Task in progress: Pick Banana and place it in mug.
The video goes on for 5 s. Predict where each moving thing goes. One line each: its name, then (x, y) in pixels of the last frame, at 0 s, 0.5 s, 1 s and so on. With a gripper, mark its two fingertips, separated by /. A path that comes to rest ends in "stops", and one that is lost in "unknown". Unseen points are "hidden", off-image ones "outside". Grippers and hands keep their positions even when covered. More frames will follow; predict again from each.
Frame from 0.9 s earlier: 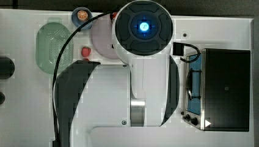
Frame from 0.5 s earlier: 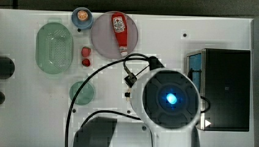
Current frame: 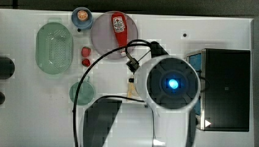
peeled toy banana: (133, 90) (133, 90) (133, 90) hidden hidden hidden hidden (96, 92) (77, 94) (78, 99) hidden
gripper: (153, 89)/(135, 70) (148, 84)/(131, 74) (149, 86)/(132, 81) (142, 92)/(127, 91) (135, 91)/(126, 90) (140, 83)/(132, 82) (140, 72)/(128, 71) (115, 80)/(102, 78) (76, 88)/(65, 86) (78, 102)/(70, 99) (83, 95)/(70, 90)

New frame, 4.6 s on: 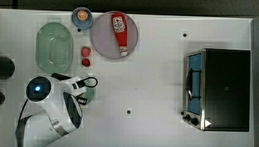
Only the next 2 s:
peeled toy banana: (79, 100) hidden hidden hidden (83, 95)
gripper: (80, 100)/(72, 98) (82, 93)/(65, 86) (85, 86)/(66, 77) (115, 83)/(95, 65) (176, 93)/(159, 66)

